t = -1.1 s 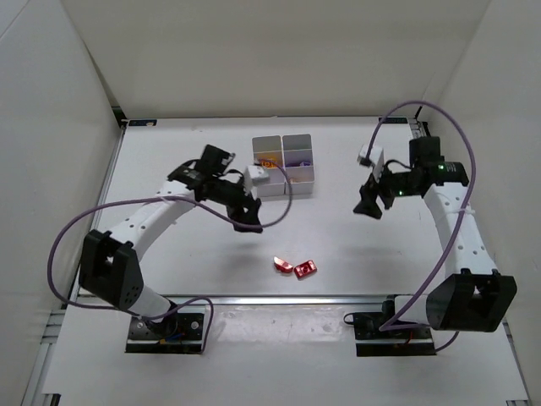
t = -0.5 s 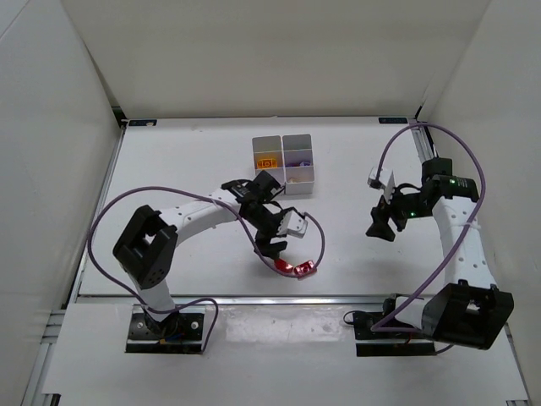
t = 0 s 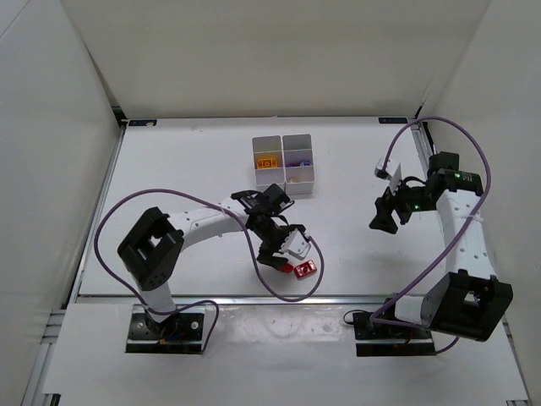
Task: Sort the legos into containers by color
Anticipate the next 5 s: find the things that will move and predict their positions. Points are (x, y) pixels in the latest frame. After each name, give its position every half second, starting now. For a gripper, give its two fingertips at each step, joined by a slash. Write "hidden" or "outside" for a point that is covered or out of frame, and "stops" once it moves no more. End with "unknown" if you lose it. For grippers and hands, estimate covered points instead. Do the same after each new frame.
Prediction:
red curved lego piece: (283, 266) (283, 266) (284, 268) (279, 237) (260, 166) (250, 147) (249, 148) (249, 149) (253, 161) (269, 174) (285, 176)
robot's left gripper: (293, 250)/(281, 270) (288, 260)/(278, 277) (284, 267)/(281, 274) (277, 228)/(277, 235) (254, 147)/(259, 152) (247, 150)/(252, 153) (248, 150)/(252, 153) (248, 150)/(253, 153) (247, 158)/(251, 161) (277, 190)/(281, 196) (282, 175)/(284, 181)
robot's right gripper: (370, 225)/(379, 207) (370, 222)/(380, 204) (370, 222)/(380, 204) (364, 225)/(370, 203) (323, 243)/(317, 219) (315, 264)/(303, 243) (313, 270)/(303, 249) (313, 284)/(302, 263) (303, 271)/(300, 262) (325, 257)/(325, 247) (340, 249)/(343, 240)

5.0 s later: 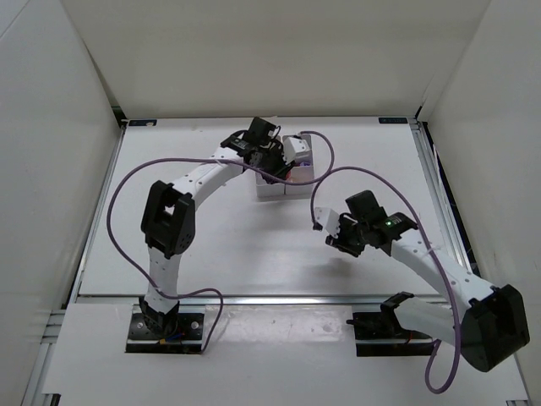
red curved lego piece: (285, 176) (277, 177) (270, 180) stops
red rectangular lego brick: hidden (345, 241) (346, 239) (341, 227) (308, 191) (286, 178) (271, 179) stops
robot's left gripper: (282, 175)/(284, 181) (273, 177)/(276, 183) (268, 173)/(273, 185) (261, 133)/(271, 144) (197, 132)/(213, 137) (190, 148)/(206, 152) (192, 148)/(208, 153) (193, 148)/(208, 153) (194, 148)/(209, 152) (195, 148)/(210, 152) (194, 171)/(217, 173)
robot's right gripper: (340, 249)/(343, 240) (343, 242)/(347, 233) (341, 244)/(345, 235) (346, 242)/(350, 234) (305, 188)/(310, 180) (282, 186)/(284, 177) (268, 182)/(269, 173) (268, 180)/(269, 171) (266, 176)/(267, 165) (266, 179)/(269, 163) (335, 141)/(356, 128)

